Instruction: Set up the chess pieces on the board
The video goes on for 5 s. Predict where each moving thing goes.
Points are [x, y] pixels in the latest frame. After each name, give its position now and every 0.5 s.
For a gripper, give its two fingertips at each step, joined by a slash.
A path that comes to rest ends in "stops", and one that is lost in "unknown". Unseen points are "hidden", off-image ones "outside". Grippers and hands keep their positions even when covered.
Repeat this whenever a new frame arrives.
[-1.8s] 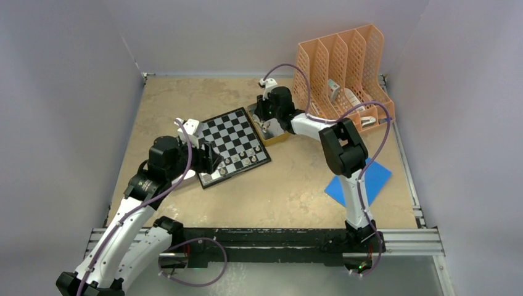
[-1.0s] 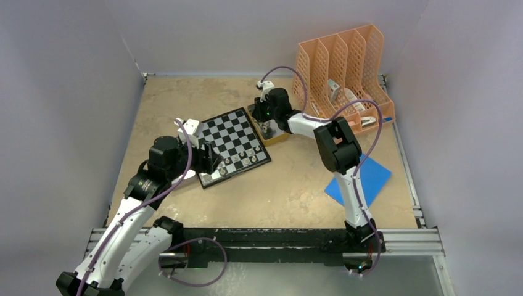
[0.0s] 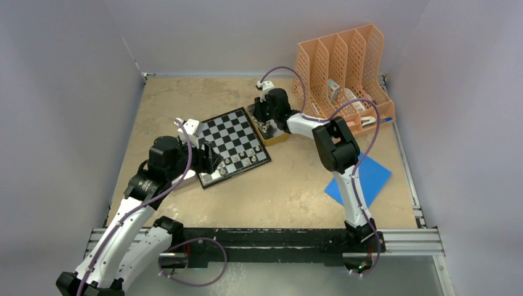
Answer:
robot's left gripper: [208, 152]/[222, 157] [208, 152]/[222, 157] [207, 152]/[221, 157] [201, 150]/[216, 155] [193, 149]/[209, 155] [178, 149]/[195, 155] [176, 149]/[194, 155] [173, 149]/[191, 155] stops
robot's right gripper: [253, 114]/[257, 113] [252, 113]/[255, 112] [255, 113]/[257, 112] [255, 96]/[256, 96] [222, 132]/[223, 132] [202, 158]/[203, 157] [197, 160]/[198, 159] [200, 166]/[201, 165] stops

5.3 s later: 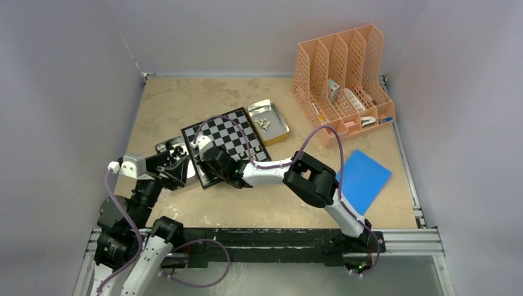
robot's left gripper: [169, 149]/[188, 154] [169, 149]/[188, 154] [169, 149]/[188, 154] [169, 149]/[188, 154] [171, 149]/[190, 154] [192, 151]/[211, 156] [193, 153]/[212, 158] [192, 152]/[211, 158] stops
robot's right gripper: [201, 168]/[202, 167] [200, 167]/[201, 166] [200, 168]/[202, 166] [199, 169]/[203, 165] [196, 149]/[202, 144] [243, 113]/[248, 112] [265, 115]/[269, 115] [265, 120]/[270, 121] [266, 122]/[271, 123] [267, 123]/[270, 124] [271, 113]/[273, 113]

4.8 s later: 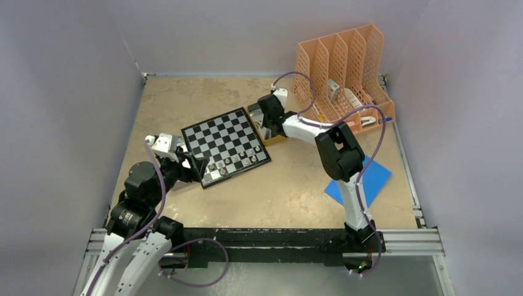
white chess piece: hidden hidden [249, 139] [243, 143] [239, 147] [237, 149] hidden hidden hidden hidden hidden
robot's left gripper: [189, 152]/[208, 157] [193, 156]/[209, 158] [219, 146]/[230, 147] [234, 141]/[242, 144] [242, 146]/[244, 147] [240, 150]/[241, 150] [230, 148]/[231, 148] [236, 157]/[237, 158] stops
robot's right gripper: [269, 120]/[271, 120] [265, 110]/[267, 110] [248, 140]/[249, 138] [241, 147]/[243, 145] [239, 150]/[241, 148] [232, 159]/[245, 144] [252, 155]/[274, 143] [265, 156]/[288, 147] stops

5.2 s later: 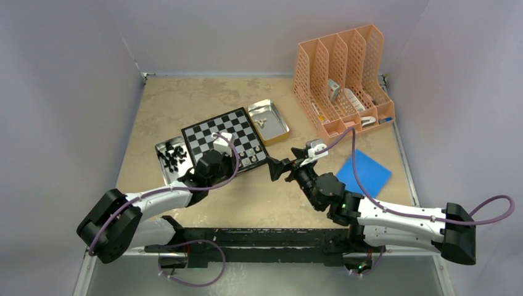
robot's left gripper: [238, 159]/[240, 159] [238, 161]/[239, 161] [237, 159]/[238, 160] [238, 159]/[239, 159] [236, 154]/[244, 156] [228, 150]/[243, 156] [217, 152]/[232, 160] [215, 158]/[230, 167] stops
robot's right gripper: [267, 156]/[290, 148] [267, 157]/[289, 148] [266, 157]/[289, 149] [266, 157]/[289, 148] [263, 160]/[286, 151] [254, 144]/[278, 138] [259, 115]/[276, 113] [260, 109]/[268, 110] [260, 110]/[266, 114] [261, 117]/[267, 122] [263, 119]/[266, 121]

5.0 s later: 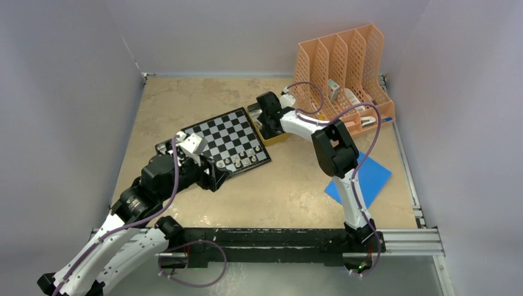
white chess piece: hidden hidden hidden hidden [265, 133] [260, 141] [259, 142] [259, 143] hidden hidden hidden
robot's left gripper: [218, 161]/[231, 171] [217, 160]/[231, 170] [217, 161]/[231, 169] [221, 158]/[236, 161] [234, 143]/[246, 146] [251, 143]/[259, 146] [256, 139]/[263, 141] [259, 139]/[262, 140] [259, 138]/[261, 138] [242, 135]/[244, 136] [245, 145]/[247, 146]
robot's right gripper: [263, 119]/[266, 121] [266, 119]/[268, 120] [274, 119]/[277, 120] [277, 110]/[279, 110] [264, 134]/[267, 132] [259, 144]/[261, 141] [257, 146]/[259, 143] [257, 146]/[259, 143] [255, 149]/[263, 138] [251, 134]/[267, 127] [280, 112]/[295, 115]

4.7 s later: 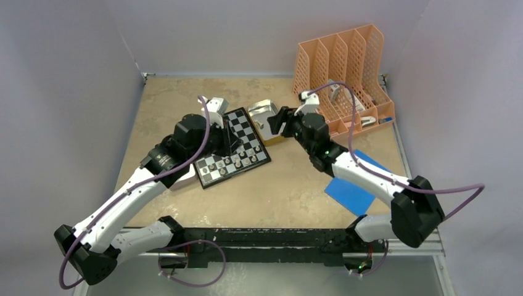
robot's left gripper: [240, 140]/[242, 141] [253, 145]/[255, 145] [259, 145]/[261, 146] [262, 147]/[264, 148] [263, 150]/[265, 151] [263, 150]/[264, 151] [261, 150]/[264, 152] [261, 145]/[267, 148] [256, 130]/[268, 135] [222, 143]/[237, 145] [216, 156]/[230, 161]
robot's right gripper: [268, 119]/[283, 118] [283, 112]/[300, 117] [283, 110]/[303, 116] [284, 109]/[304, 114] [284, 109]/[304, 113] [284, 109]/[304, 113] [284, 109]/[305, 113] [283, 108]/[304, 112] [282, 108]/[303, 109] [279, 115]/[290, 114] [259, 119]/[268, 117]

